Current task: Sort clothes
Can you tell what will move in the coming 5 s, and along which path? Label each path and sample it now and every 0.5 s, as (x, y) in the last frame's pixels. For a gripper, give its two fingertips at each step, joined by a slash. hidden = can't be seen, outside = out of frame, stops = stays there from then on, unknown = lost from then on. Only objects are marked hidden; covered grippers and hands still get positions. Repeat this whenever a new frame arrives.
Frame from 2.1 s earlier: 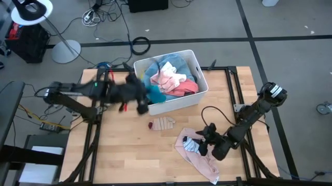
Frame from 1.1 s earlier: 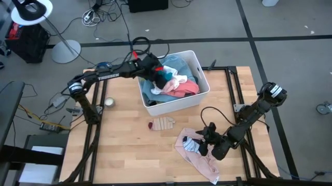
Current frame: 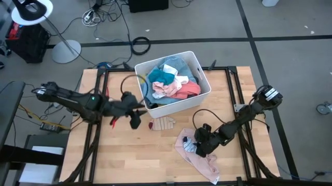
blue and white striped sock: (191, 145) (192, 144) (193, 142) (192, 141) (192, 140) (192, 138) (191, 130) (184, 93) (181, 71) (183, 69) (184, 70)
robot's left gripper: (145, 105)/(147, 110) (140, 121)/(142, 125) (141, 126)/(142, 130) (141, 127)/(142, 131) (141, 127)/(142, 131) (141, 127)/(142, 131) (141, 127)/(142, 131) (142, 128)/(143, 133) (145, 133)/(147, 137) (148, 127)/(150, 131) (152, 125)/(154, 128)
robot's right gripper: (193, 144)/(195, 138) (196, 138)/(196, 138) (196, 138)/(196, 136) (200, 140)/(202, 135) (195, 140)/(196, 136) (195, 138)/(195, 138) (197, 130)/(197, 130) (190, 85)/(190, 85) (183, 71)/(185, 69) (181, 79)/(186, 73) (178, 86)/(182, 79)

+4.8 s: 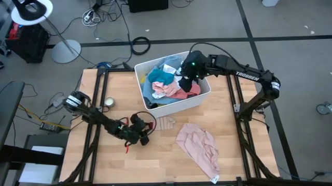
beige striped sock with red toe: (162, 123) (162, 126) (151, 125) (141, 101) (139, 78) (142, 70) (142, 75) stops
pale pink garment with tag: (199, 150) (199, 150) (199, 150) (199, 150) (199, 150) (199, 150) (199, 150) (198, 150) (193, 147) (197, 127) (187, 83)
robot's left gripper: (150, 124)/(152, 128) (153, 129)/(153, 129) (144, 126)/(144, 126) (139, 108)/(139, 108) (136, 68)/(136, 68) (142, 71)/(144, 73) (143, 76)/(146, 80) (143, 100)/(145, 105) (139, 117)/(141, 122) (140, 120)/(142, 125) (145, 120)/(146, 124)
robot's right gripper: (179, 82)/(183, 75) (189, 90)/(193, 82) (207, 101)/(211, 93) (205, 125)/(209, 119) (197, 138)/(200, 132) (195, 141)/(198, 134) (196, 142)/(198, 135) (198, 145)/(201, 138) (193, 140)/(194, 138) (197, 120)/(197, 120) (188, 71)/(188, 71)

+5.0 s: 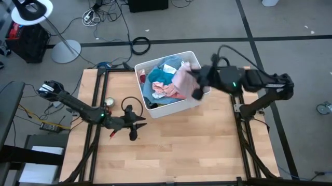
pale pink garment with tag: (187, 83) (182, 82) (177, 82) stops
robot's left gripper: (145, 120)/(146, 124) (146, 118)/(147, 122) (146, 118)/(147, 123) (146, 118)/(147, 122) (146, 118)/(147, 122) (146, 118)/(147, 123) (144, 117)/(143, 122) (137, 110)/(136, 115) (131, 110)/(130, 114) stops
robot's right gripper: (188, 71)/(188, 71) (173, 71)/(173, 71) (169, 89)/(171, 87) (173, 80)/(176, 76) (182, 75)/(185, 70) (203, 101)/(204, 94) (207, 122)/(208, 116) (207, 122)/(207, 117) (207, 122)/(207, 117) (207, 120)/(207, 114) (206, 118)/(205, 112)

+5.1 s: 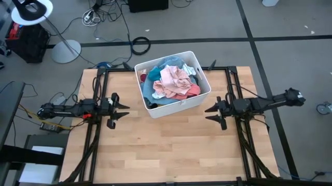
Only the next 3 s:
robot's right gripper: (205, 118)/(205, 112) (204, 110)/(204, 104) (203, 113)/(203, 107) (203, 113)/(203, 106) (203, 115)/(202, 109) stops

